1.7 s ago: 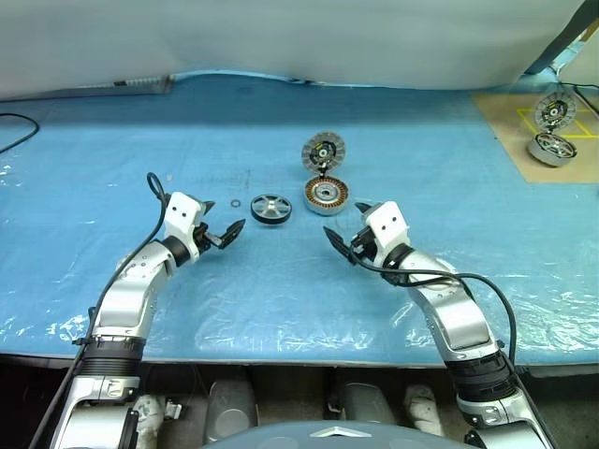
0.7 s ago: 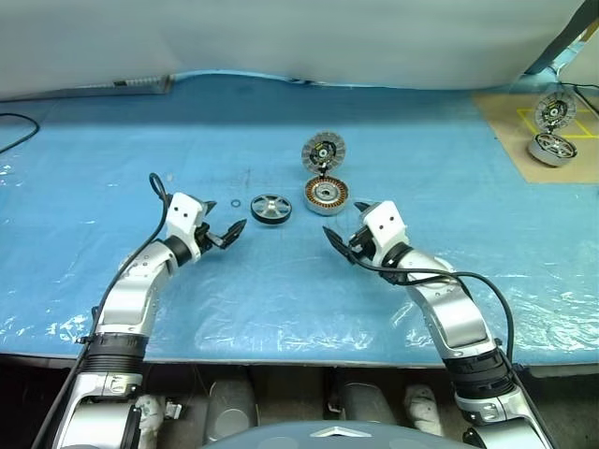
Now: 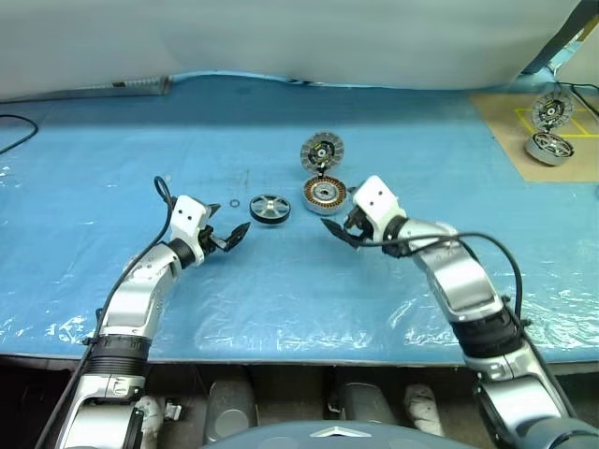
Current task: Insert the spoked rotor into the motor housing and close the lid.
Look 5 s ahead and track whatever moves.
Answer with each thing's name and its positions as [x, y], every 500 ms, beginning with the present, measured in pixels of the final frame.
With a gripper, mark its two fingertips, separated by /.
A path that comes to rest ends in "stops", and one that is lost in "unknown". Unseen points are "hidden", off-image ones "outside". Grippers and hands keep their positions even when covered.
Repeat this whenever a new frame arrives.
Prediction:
motor housing with copper coils: [326, 195] [326, 195] [326, 196] [329, 198] [330, 206] [328, 222] [328, 235] [322, 213] [318, 199] stops
round lid with circuit board: [323, 152] [323, 152] [324, 153] [327, 155] [332, 164] [334, 178] [336, 189] [333, 169] [331, 157] stops
left gripper: [221, 206]/[251, 223] [228, 209]/[257, 228] [241, 215]/[268, 238] [253, 224]/[278, 251] [250, 228]/[276, 254] [249, 231]/[275, 256] [248, 233]/[273, 258] [249, 231]/[273, 257] stops
right gripper: [320, 218]/[348, 190] [314, 218]/[336, 192] [311, 216]/[328, 195] [316, 215]/[328, 199] [316, 224]/[328, 205] [307, 240]/[324, 216] [297, 245]/[319, 217] [311, 250]/[337, 222] [316, 248]/[343, 220] [309, 237]/[332, 210] [301, 226]/[320, 200]

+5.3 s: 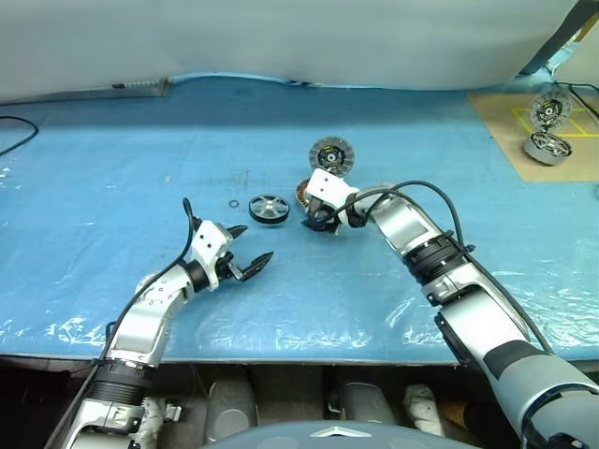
motor housing with copper coils: [317, 199] [320, 213] [324, 234] [325, 239] stops
round lid with circuit board: [331, 157] [328, 170] [332, 190] stops
small dark washer: [236, 203] [236, 203] [236, 203] [236, 203] [236, 203] [236, 203] [236, 203] [238, 203] [242, 247] [296, 241] [325, 235]
left gripper: [248, 226]/[273, 252] [247, 228]/[273, 252] [247, 229]/[274, 254] [244, 225]/[270, 249] [236, 216]/[262, 235] [230, 205]/[256, 222] [225, 194]/[250, 209] [233, 198]/[244, 204] [238, 240]/[242, 247] [294, 235]/[296, 242] [323, 230]/[326, 236]
right gripper: [301, 223]/[317, 200] [311, 231]/[320, 214] [315, 252]/[325, 233] [308, 247]/[326, 221] [313, 247]/[336, 220] [323, 252]/[347, 226] [333, 256]/[359, 232] [334, 253]/[361, 230] [333, 259]/[359, 235] [333, 267]/[359, 242] [336, 268]/[363, 244]

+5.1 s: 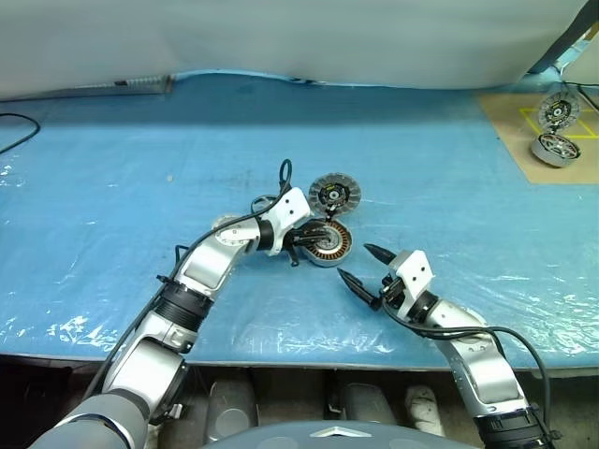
left gripper: [327, 229]/[329, 236] [329, 237]/[332, 241] [322, 228]/[324, 234] [312, 225]/[311, 228] [293, 239]/[293, 242] [288, 246]/[289, 249] [290, 248]/[291, 251] [292, 250]/[293, 253] [292, 250]/[293, 253] [282, 234]/[284, 238] [284, 237]/[286, 241]
right gripper: [337, 268]/[364, 244] [339, 268]/[366, 244] [347, 257]/[362, 243] [352, 245]/[354, 241] [336, 238]/[339, 235] [321, 238]/[324, 234] [322, 240]/[325, 236] [321, 239]/[323, 235] [318, 234]/[321, 230] [324, 230]/[326, 226] [326, 233]/[329, 229]

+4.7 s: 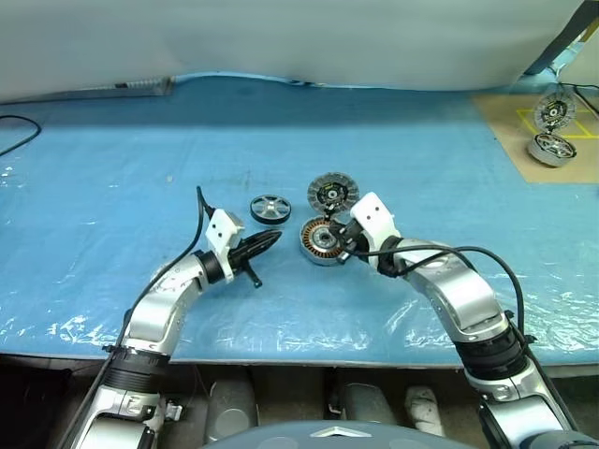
spoked rotor: [271, 209] [271, 209] [271, 209] [271, 209] [271, 209] [272, 210] [273, 212] [269, 213] [270, 213] [271, 213] [285, 219]
left gripper: [280, 230]/[282, 234] [287, 242]/[288, 245] [290, 248]/[292, 250] [277, 222]/[279, 226] [259, 195]/[268, 205] [260, 194]/[273, 212] [265, 195]/[277, 212] [261, 203]/[266, 225] [263, 204]/[270, 223] [265, 205]/[274, 222] [279, 208]/[283, 229]
right gripper: [328, 229]/[331, 225] [325, 236]/[327, 232] [323, 236]/[326, 232] [324, 233]/[327, 229] [329, 237]/[332, 233] [339, 246]/[342, 242] [348, 250]/[351, 246] [349, 250]/[352, 246] [350, 250]/[352, 246] [351, 252]/[354, 248] [353, 259]/[356, 256]

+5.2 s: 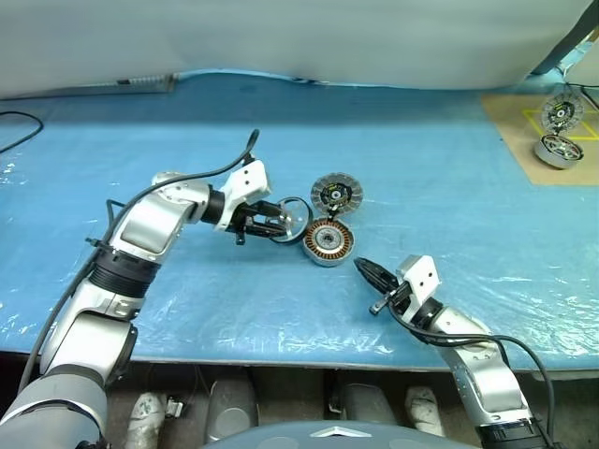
round lid with circuit board: [334, 194] [334, 194] [334, 194] [334, 194] [334, 194] [334, 194] [334, 194] [329, 194] [329, 194] [328, 195] [324, 212]
spoked rotor: [290, 221] [319, 225] [326, 230] [327, 233] [326, 235] [326, 236] [326, 238] [322, 238] stops
left gripper: [284, 210]/[286, 231] [313, 213]/[313, 236] [320, 218]/[320, 241] [321, 222]/[321, 243] [320, 223]/[321, 245] [316, 229]/[317, 245] [312, 235]/[313, 244] [296, 248]/[297, 254] [290, 258]/[291, 262] [285, 267]/[286, 271] [285, 260]/[287, 263]
right gripper: [354, 262]/[357, 258] [350, 259]/[353, 255] [350, 259]/[353, 256] [350, 260]/[353, 257] [353, 260]/[356, 258] [359, 256]/[362, 253] [366, 252]/[369, 248] [362, 224]/[366, 220] [345, 196]/[348, 192] [325, 173]/[328, 170] [312, 199]/[315, 195]

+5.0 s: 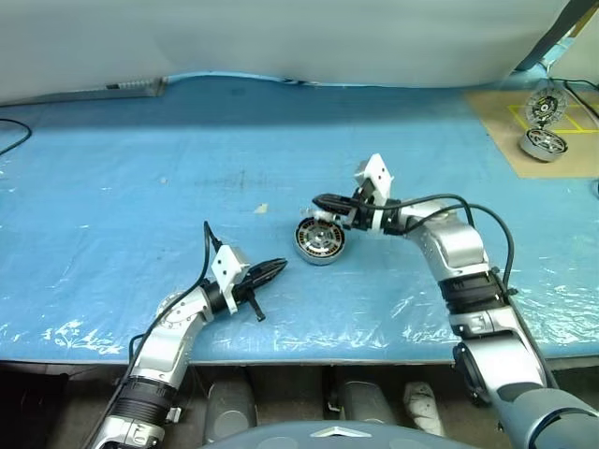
round lid with circuit board: [324, 213] [320, 232] [320, 233] [320, 234] [319, 235] [319, 236] [320, 237] stops
left gripper: [285, 259]/[287, 263] [285, 259]/[286, 263] [285, 261]/[286, 264] [286, 261]/[287, 264] [286, 261]/[287, 265] [286, 261]/[287, 265] [286, 262]/[287, 265] [283, 256]/[284, 259] [282, 251]/[283, 255] [265, 222]/[267, 226] [283, 214]/[285, 217]
right gripper: [312, 201]/[314, 196] [303, 220]/[306, 215] [302, 221]/[307, 215] [304, 229]/[316, 215] [305, 238]/[320, 217] [305, 241]/[323, 219] [306, 243]/[324, 219] stops

